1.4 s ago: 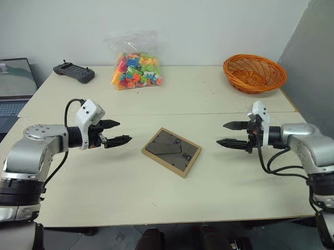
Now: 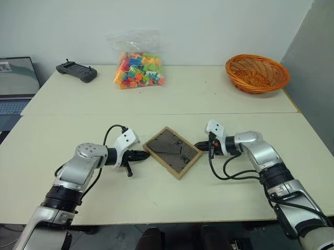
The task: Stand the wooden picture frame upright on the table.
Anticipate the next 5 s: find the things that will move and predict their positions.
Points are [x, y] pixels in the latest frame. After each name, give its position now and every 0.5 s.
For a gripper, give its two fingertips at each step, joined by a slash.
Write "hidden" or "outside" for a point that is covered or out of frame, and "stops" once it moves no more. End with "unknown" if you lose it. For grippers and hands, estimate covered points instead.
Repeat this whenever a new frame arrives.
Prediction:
wooden picture frame: [173, 152] [170, 152] [168, 152] [166, 152] [164, 149] [164, 149] [176, 139] [172, 125] [169, 114] [169, 115] [166, 119]
left gripper: [149, 154]/[149, 156] [150, 154]/[150, 154] [149, 155]/[151, 154] [148, 161]/[155, 157] [157, 159]/[161, 156] [163, 164]/[166, 162] [174, 157]/[177, 155] [173, 144]/[175, 141] [172, 133]/[174, 130] [172, 134]/[174, 131] [168, 139]/[170, 136]
right gripper: [195, 144]/[195, 146] [192, 149]/[192, 150] [192, 149]/[192, 151] [192, 151]/[192, 152] [182, 153]/[182, 155] [182, 154]/[182, 155] [196, 145]/[195, 148] [183, 122]/[177, 131] [170, 104]/[159, 119] [179, 106]/[170, 121] [216, 93]/[207, 117]

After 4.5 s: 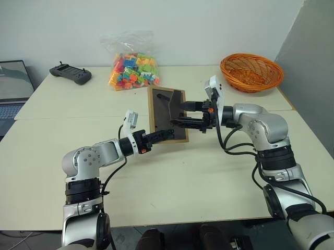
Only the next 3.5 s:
wooden picture frame: [169, 115] [166, 119] [173, 125] [178, 129] [183, 125] [180, 106] [175, 119] [176, 119]
left gripper: [172, 134]/[174, 131] [168, 139]/[170, 136] [174, 145]/[176, 142] [178, 149]/[180, 146] [154, 130]/[158, 120] [142, 125]/[157, 132] [143, 133]/[161, 145] [147, 133]/[163, 145]
right gripper: [179, 106]/[170, 121] [216, 93]/[207, 117] [192, 101]/[192, 118] [183, 107]/[185, 114] [190, 108]/[191, 113] [183, 118]/[181, 121] [179, 133]/[175, 138] [181, 131]/[177, 141]

